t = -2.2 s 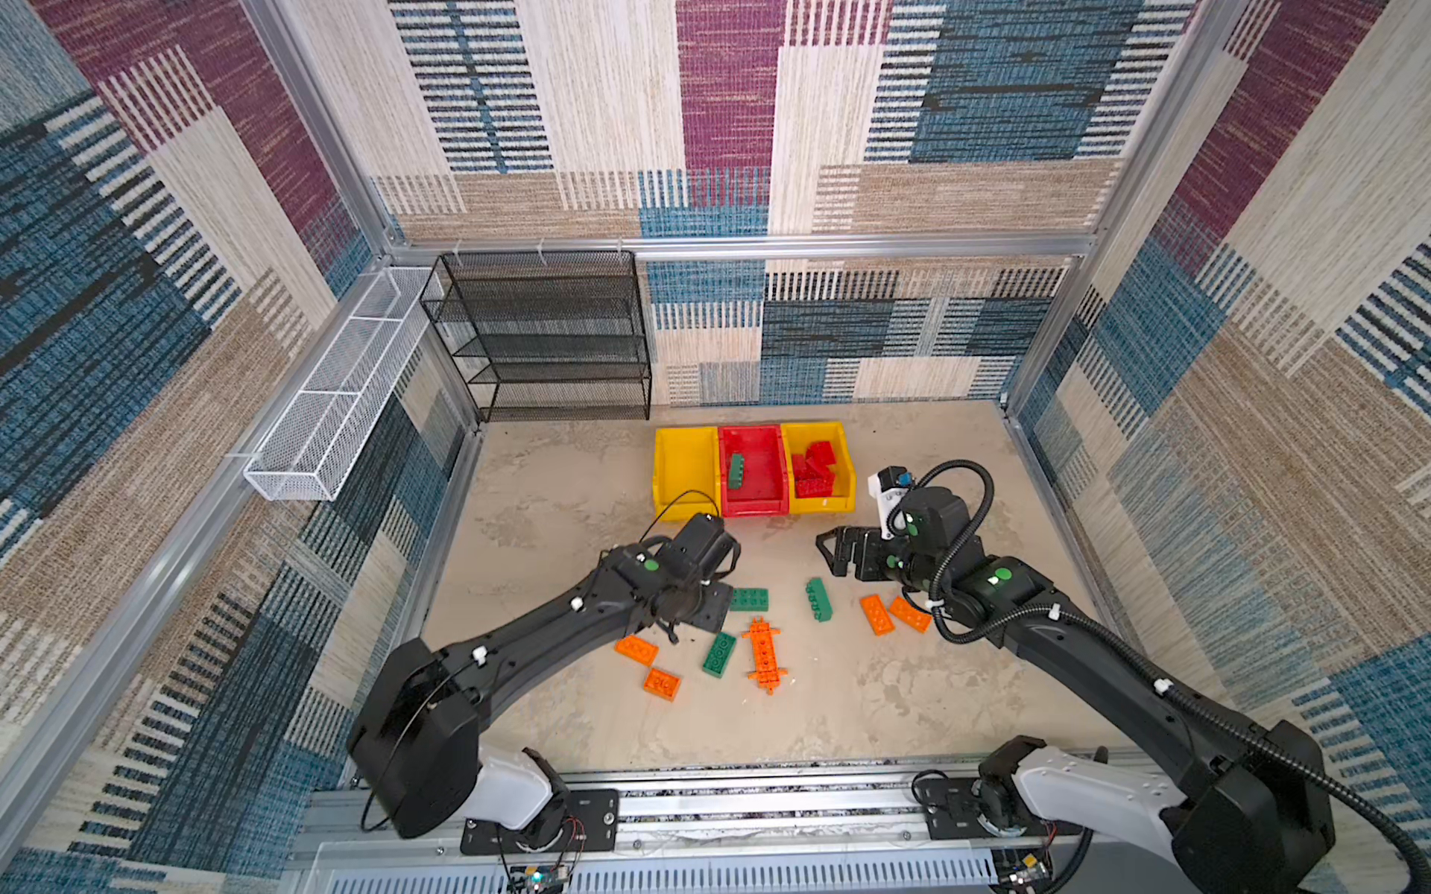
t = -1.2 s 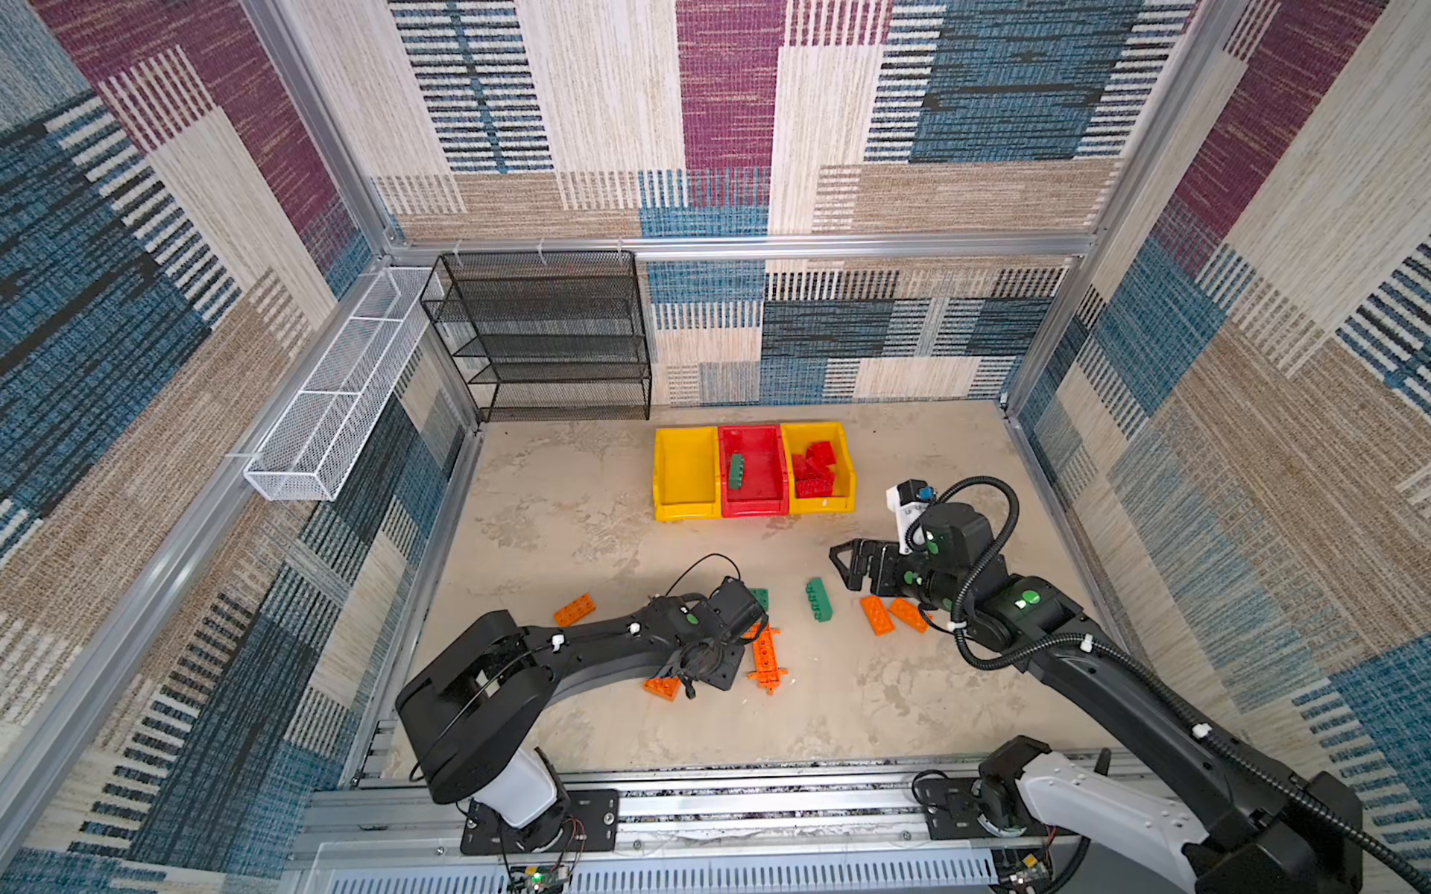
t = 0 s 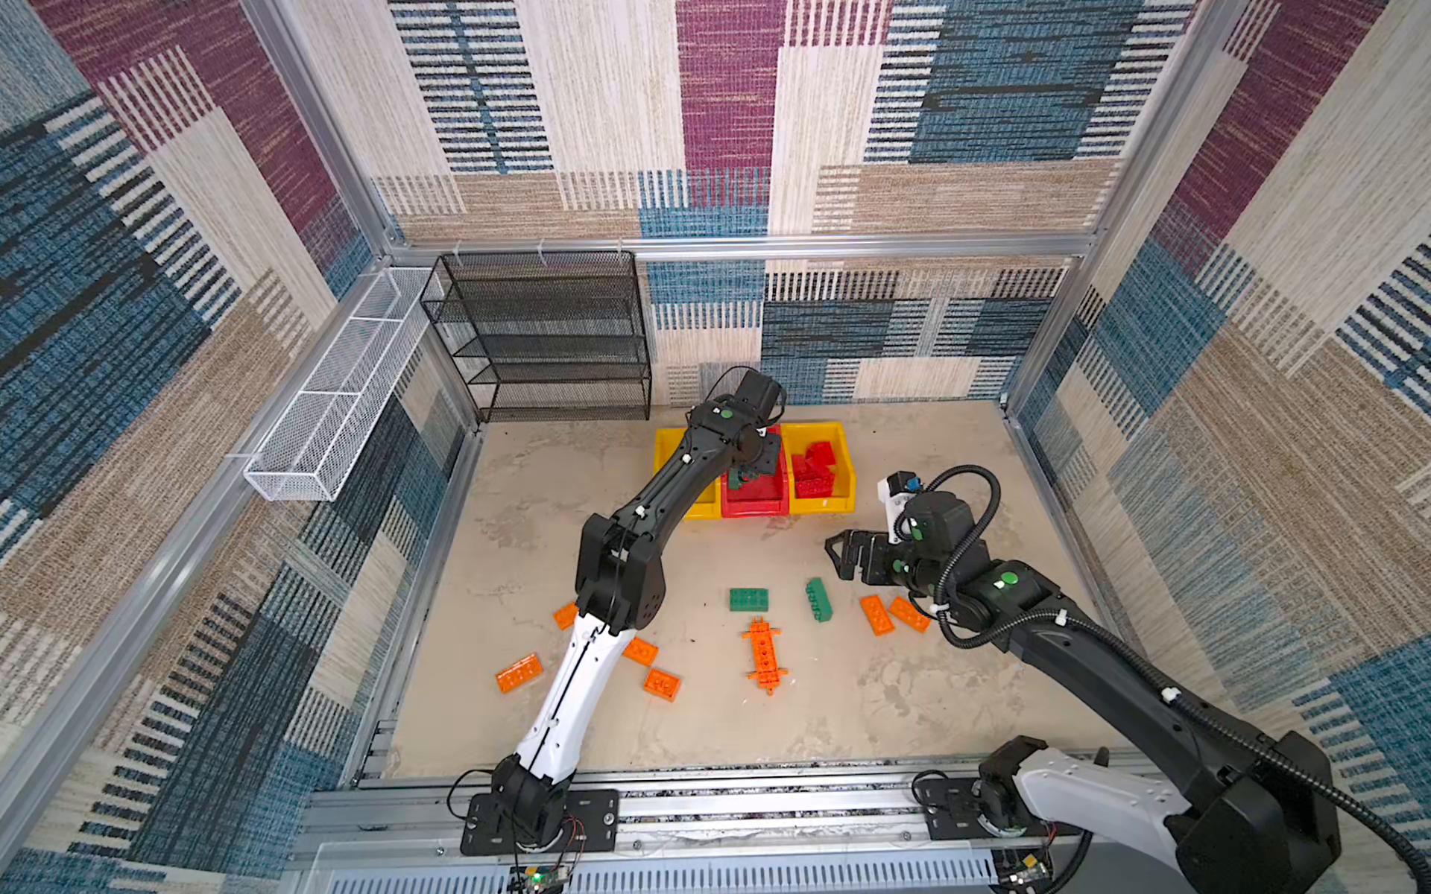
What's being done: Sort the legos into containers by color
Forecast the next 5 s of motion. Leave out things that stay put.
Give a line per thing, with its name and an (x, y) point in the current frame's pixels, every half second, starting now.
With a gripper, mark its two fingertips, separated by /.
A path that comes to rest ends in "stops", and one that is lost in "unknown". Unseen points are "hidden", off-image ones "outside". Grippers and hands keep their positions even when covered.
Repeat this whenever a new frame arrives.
green lego brick: (747, 599) (747, 599) hidden hidden hidden hidden hidden (758, 492) stops
left gripper: (742, 474)/(767, 472) (749, 501)/(776, 496) (752, 595)/(771, 565) (762, 620)/(772, 584) (761, 613)/(765, 585) (759, 565)/(763, 539) (760, 499)/(766, 472) (758, 494)/(769, 460) (685, 587)/(688, 547) (650, 626)/(652, 592) (642, 640)/(645, 606)
right gripper: (825, 543)/(843, 577) (830, 539)/(845, 574) (836, 559)/(855, 596) (842, 568)/(862, 606) (841, 569)/(860, 606) (839, 567)/(857, 603) (836, 566)/(852, 599) (834, 568)/(845, 599) (826, 576)/(831, 611) (813, 584)/(828, 607) (784, 520)/(798, 538)

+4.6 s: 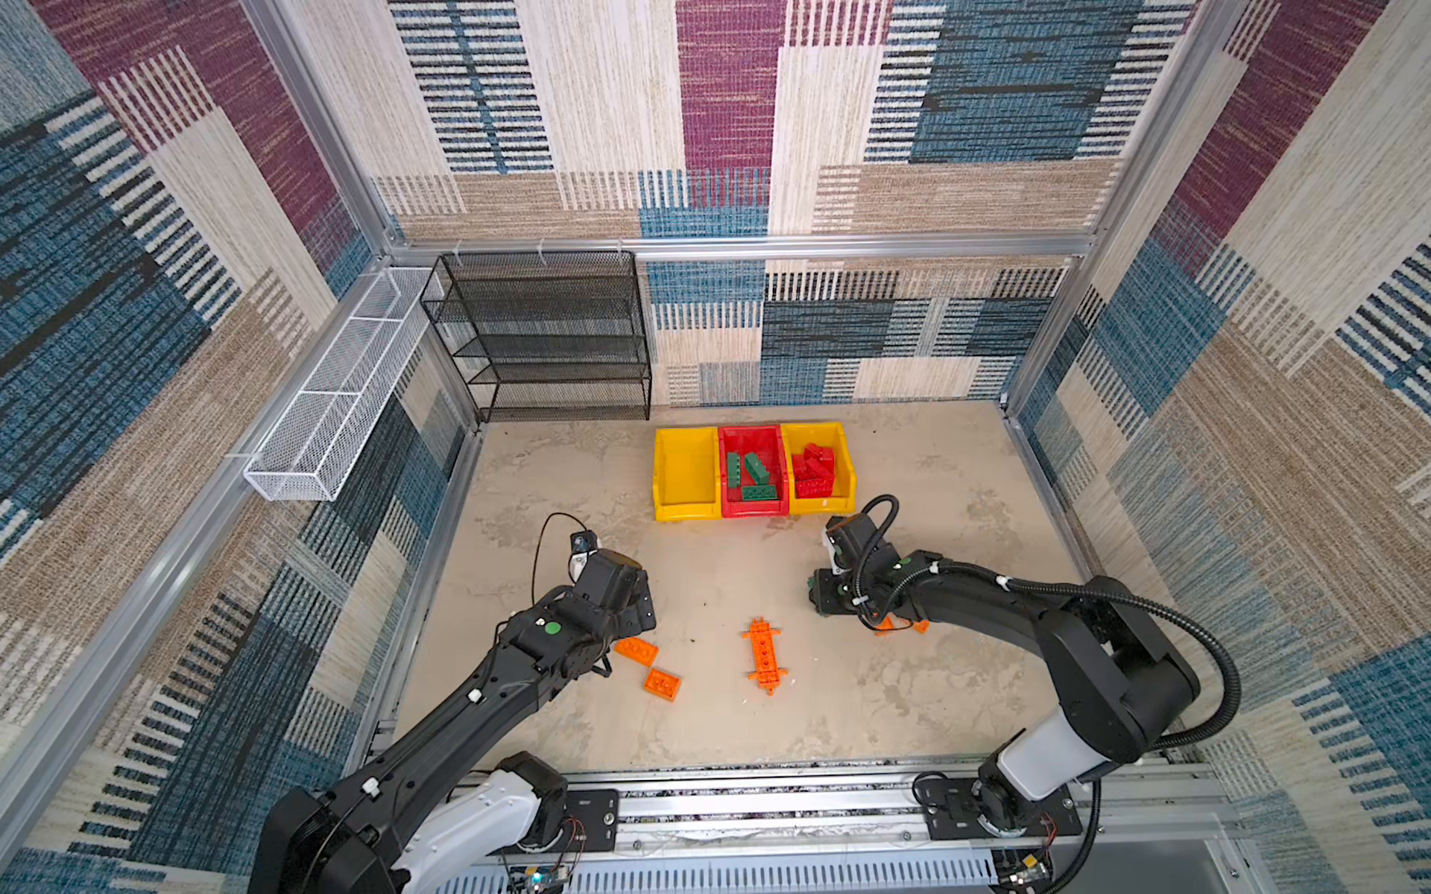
left gripper: (646, 630)/(648, 597) (642, 641)/(644, 608) (632, 636)/(626, 603) (613, 634)/(605, 601) (592, 632)/(593, 603) (587, 618)/(577, 593) (610, 575)/(600, 551) (671, 482)/(662, 458) (677, 512)/(673, 486) (671, 563)/(673, 535) (659, 618)/(671, 588)
right gripper: (812, 586)/(827, 606) (780, 510)/(794, 527) (731, 453)/(743, 476) (735, 465)/(743, 496) (754, 513)/(767, 542) (753, 521)/(769, 551) (759, 527)/(777, 559) (779, 544)/(797, 575) (786, 548)/(805, 580) stops

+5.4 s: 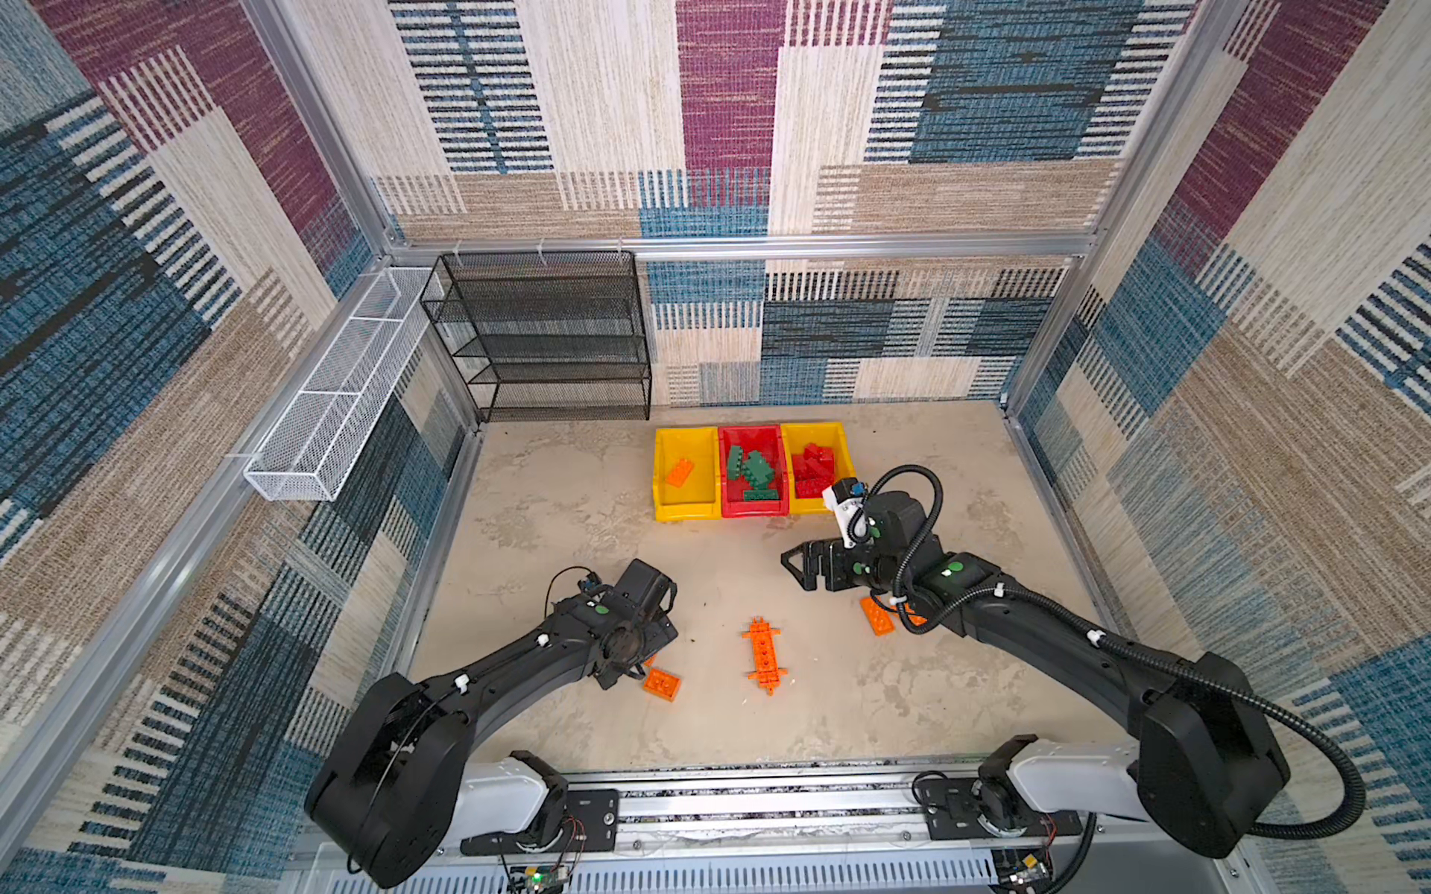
orange lego brick: hidden hidden (641, 645) (657, 635) hidden hidden (695, 481) stops
left gripper: (644, 668)/(669, 637) (633, 666)/(657, 639) (636, 656)/(650, 633) (658, 611)/(673, 589) (687, 480)/(703, 459) (682, 491)/(700, 470) (678, 536)/(692, 510) (669, 623)/(682, 591) (669, 693)/(678, 655) (678, 699)/(690, 664) (670, 701)/(683, 673)

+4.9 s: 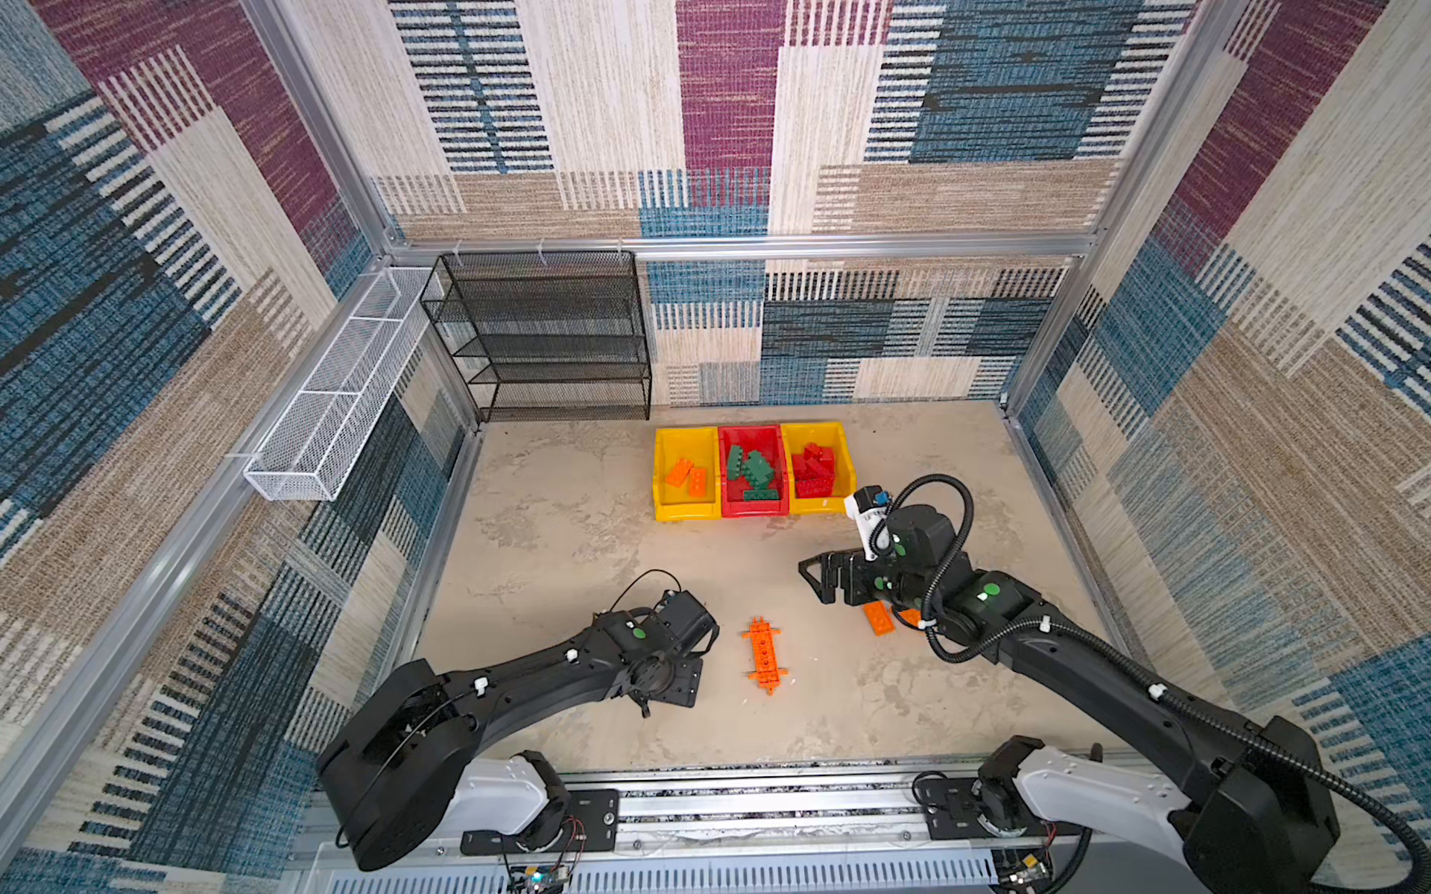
long orange lego chassis: (765, 655) (765, 655) (765, 655) (765, 655) (765, 655) (765, 655) (763, 655) (740, 601) (701, 497) (686, 475) hidden
left gripper: (671, 702)/(684, 673) (666, 700)/(680, 675) (695, 543)/(707, 519) (697, 464)/(711, 442) (715, 516)/(741, 498) (738, 604)/(775, 597) (751, 658)/(791, 658) (730, 607)/(758, 607) (693, 501)/(721, 499) (683, 467)/(716, 461) (694, 505)/(706, 475)
right gripper: (798, 565)/(823, 601) (807, 565)/(830, 603) (812, 559)/(834, 599) (804, 548)/(822, 584) (818, 545)/(834, 582) (839, 557)/(856, 596) (856, 563)/(874, 606) (848, 557)/(865, 598) (829, 543)/(844, 580) (820, 533)/(831, 567) (826, 555)/(832, 587)

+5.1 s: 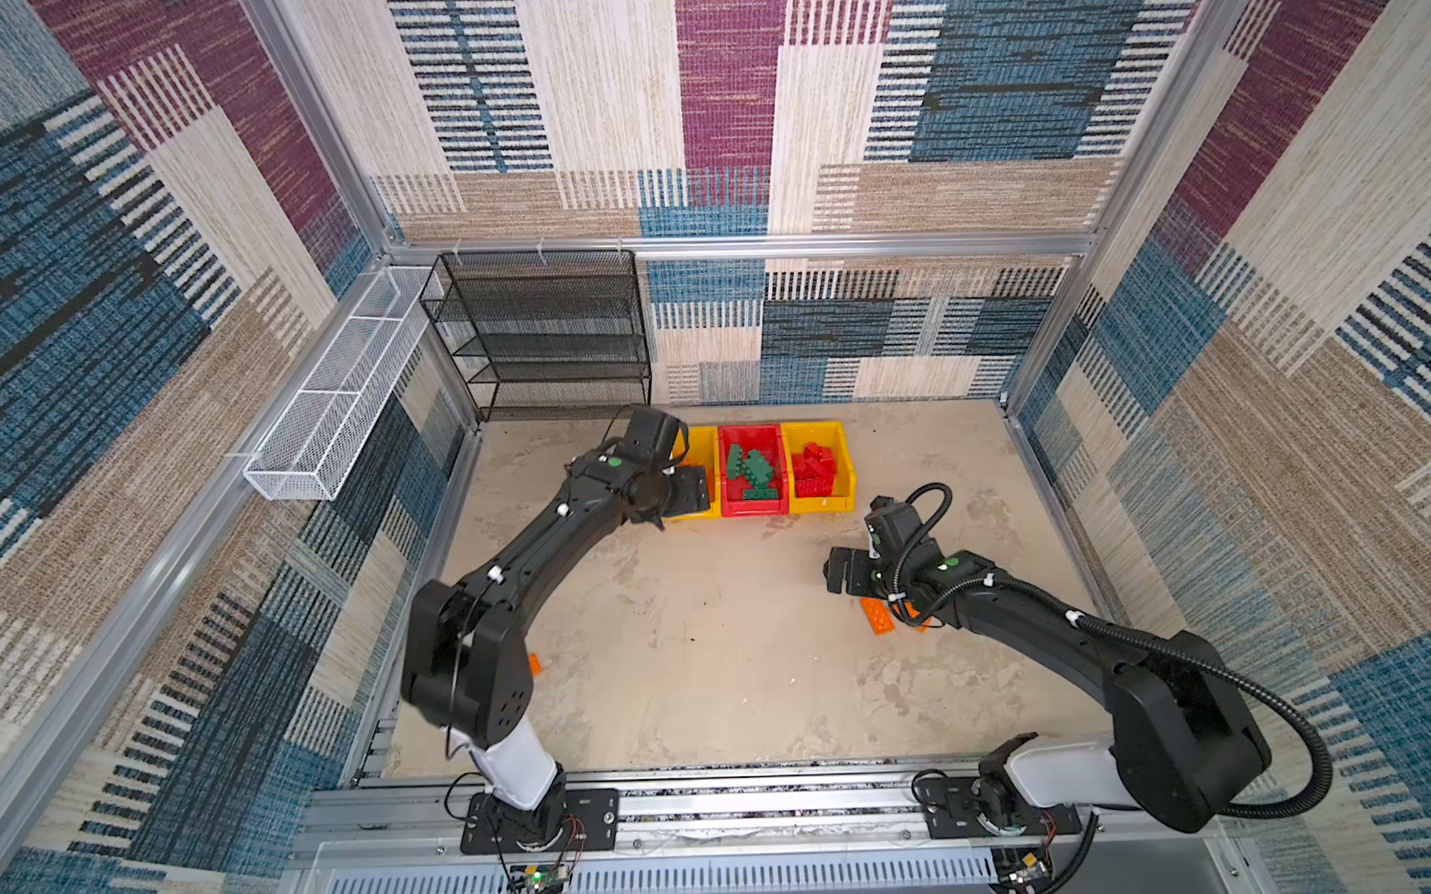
orange lego brick: (876, 612) (876, 612) (864, 618) (842, 609) (801, 552) hidden (677, 483) stops
left gripper: (695, 512)/(704, 478) (673, 630)/(677, 590) (667, 638)/(672, 598) (661, 644)/(668, 603) (660, 641)/(664, 599) (662, 629)/(663, 587) (662, 619)/(660, 577) (712, 626)/(719, 586) (798, 650)/(812, 610) (793, 647)/(806, 607) (772, 645)/(785, 603)
right gripper: (827, 559)/(832, 590) (834, 570)/(834, 606) (843, 597)/(851, 625) (833, 594)/(844, 618) (773, 515)/(784, 539) (712, 458)/(721, 485) (680, 445)/(686, 474) (825, 509)/(826, 543) (892, 541)/(886, 574) (885, 549)/(883, 577) (871, 541)/(872, 566)

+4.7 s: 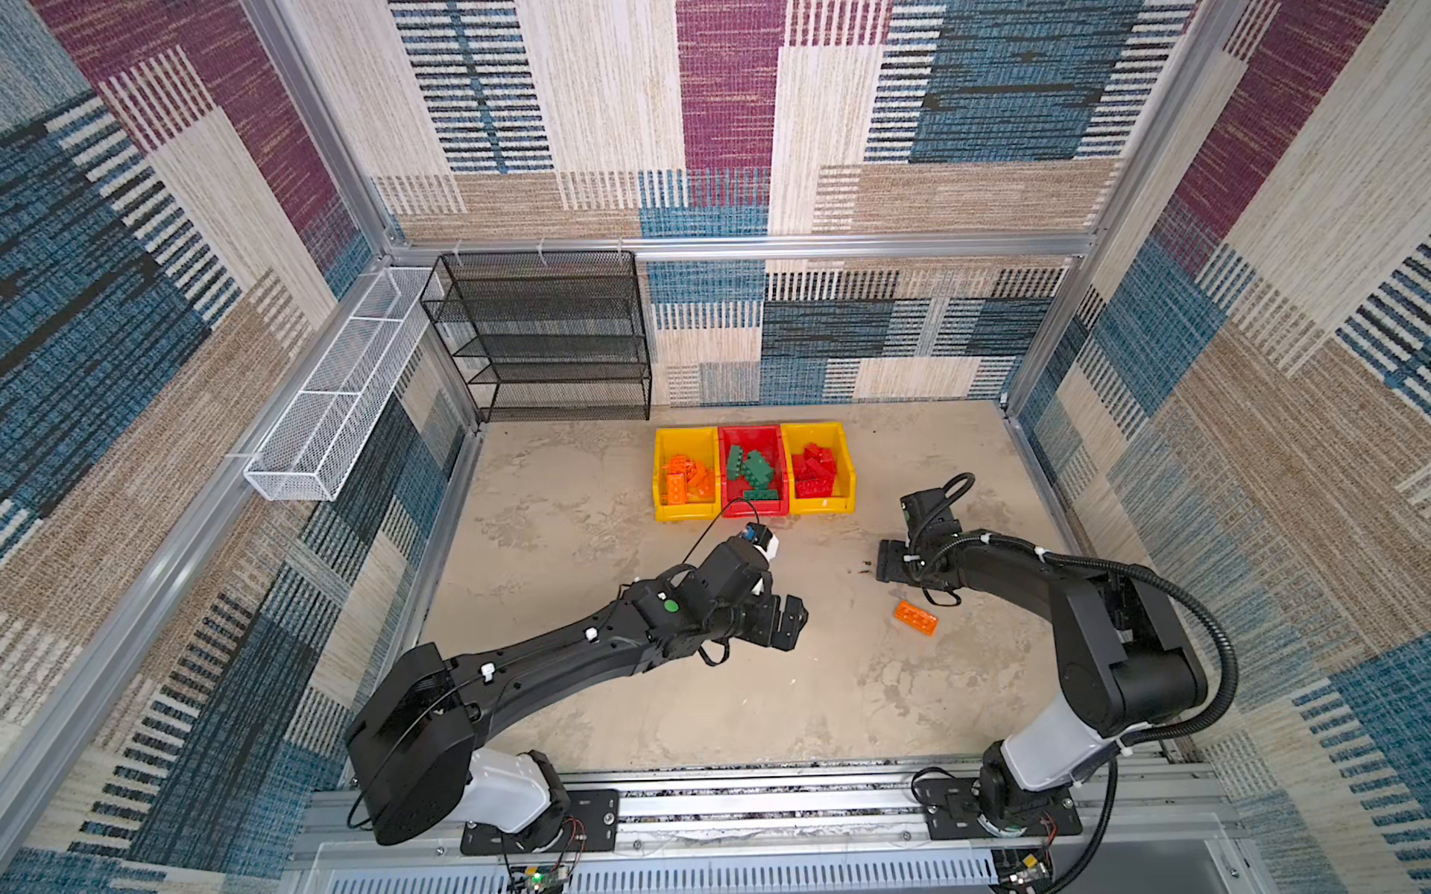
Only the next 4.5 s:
orange lego brick: (915, 617) (915, 617) (915, 617) hidden (915, 617) hidden hidden hidden hidden (689, 472)
left gripper: (789, 646)/(803, 606) (760, 644)/(774, 601) (677, 642)/(682, 598) (653, 640)/(652, 595) (692, 631)/(696, 589) (731, 633)/(740, 592) (738, 640)/(748, 598) (725, 635)/(732, 593) (677, 639)/(679, 595) (650, 645)/(647, 600)
right gripper: (883, 552)/(883, 577) (863, 534)/(865, 559) (736, 474)/(743, 499) (681, 445)/(690, 473) (789, 514)/(792, 547) (880, 573)/(872, 606) (896, 590)/(884, 617) (877, 566)/(868, 591) (766, 479)/(766, 503) (688, 440)/(692, 468)

